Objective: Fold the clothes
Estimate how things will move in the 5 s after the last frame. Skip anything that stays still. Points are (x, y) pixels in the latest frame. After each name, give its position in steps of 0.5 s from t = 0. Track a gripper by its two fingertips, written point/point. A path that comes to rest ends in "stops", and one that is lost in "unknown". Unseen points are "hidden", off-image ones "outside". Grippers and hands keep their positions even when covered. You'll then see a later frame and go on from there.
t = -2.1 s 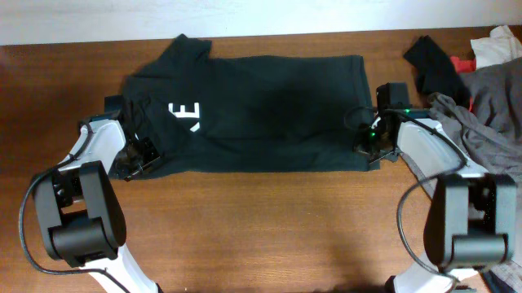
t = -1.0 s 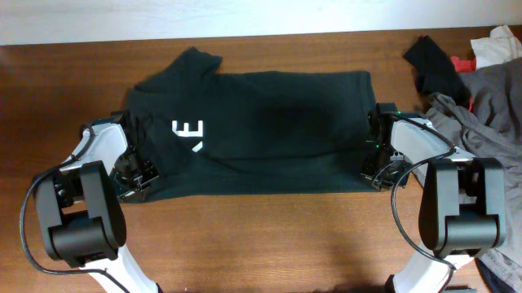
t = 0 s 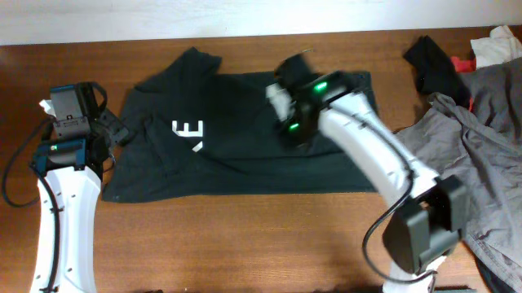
robot's left gripper: (90, 140)/(109, 123) (79, 149)/(114, 119) stops
robot's right gripper: (279, 144)/(287, 140) (218, 184)/(229, 162) (203, 172)/(209, 155) (201, 174)/(201, 174) (204, 184)/(204, 184) (208, 178)/(208, 178) (206, 175)/(210, 164) (209, 164)/(215, 152) (211, 156)/(218, 143) (211, 147)/(213, 142) (222, 134)/(225, 128)

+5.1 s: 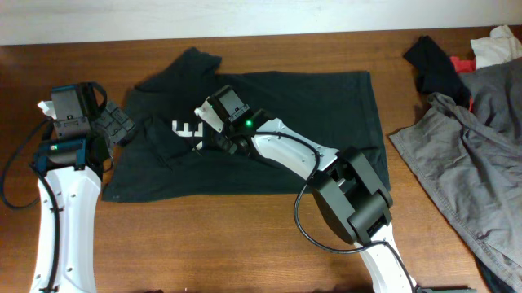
robot's right gripper: (220, 132)/(225, 125) (224, 146)/(238, 131) (210, 173)/(218, 154) (209, 166)/(216, 150) (211, 154)/(219, 138) (215, 145)/(225, 128) (218, 140)/(221, 134) (211, 144)/(223, 124) (200, 150)/(208, 134) (187, 161)/(193, 150) (183, 169)/(189, 160)

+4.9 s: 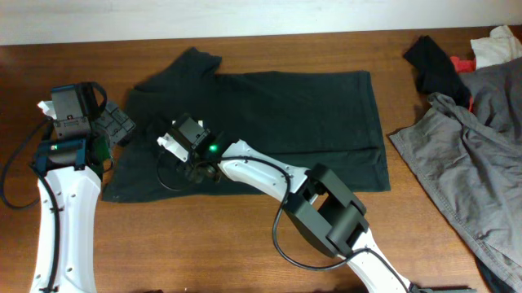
robot's right gripper: (183, 168)/(189, 158) (174, 176)/(182, 161) (173, 175)/(181, 160) (176, 170)/(179, 166) (177, 167)/(177, 167) (179, 163)/(180, 163) (175, 154)/(175, 153) (187, 136)/(187, 135) (190, 120)/(190, 120) (198, 112)/(202, 108) (190, 114)/(197, 106)

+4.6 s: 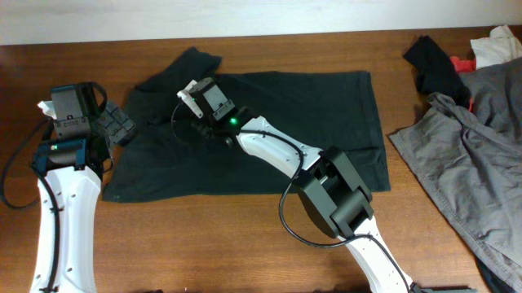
robot's right gripper: (196, 115)/(206, 104) (186, 117)/(191, 110) (172, 132)/(180, 120) (165, 139)/(165, 139) (153, 148)/(153, 148) (158, 137)/(158, 137) (160, 133)/(160, 133) (166, 126)/(166, 126) (177, 113)/(180, 111) (210, 109)/(220, 103) (199, 122)/(210, 115)

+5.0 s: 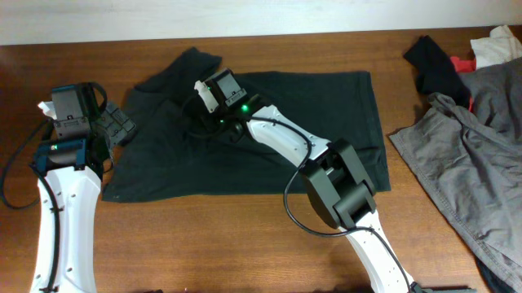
robot's left gripper: (79, 150)/(114, 119) (79, 150)/(114, 119) (79, 150)/(114, 119) (79, 150)/(114, 119) (79, 150)/(114, 119) (79, 149)/(114, 119) (95, 131)/(117, 112) (155, 153)/(155, 153) (139, 169)/(139, 169) (134, 177)/(134, 177) (117, 111)/(122, 107)
robot's right gripper: (199, 122)/(210, 115) (197, 125)/(207, 118) (201, 121)/(201, 121) (215, 117)/(216, 117) (217, 120)/(246, 106) (262, 124)/(297, 108) (332, 111)/(371, 107) (360, 106)/(400, 107) (360, 106)/(401, 107) (360, 106)/(401, 107) (358, 98)/(398, 101)

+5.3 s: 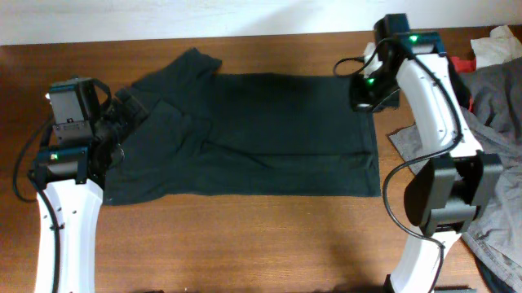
robot's right gripper: (352, 109)/(353, 110) (266, 169)/(267, 168) (247, 173)/(247, 173) (247, 171)/(247, 171) (253, 168)/(253, 168) (257, 162)/(257, 162) (268, 143)/(269, 143) (264, 129)/(264, 129) (236, 159)/(236, 159) (240, 160)/(240, 160) (245, 156)/(245, 156)

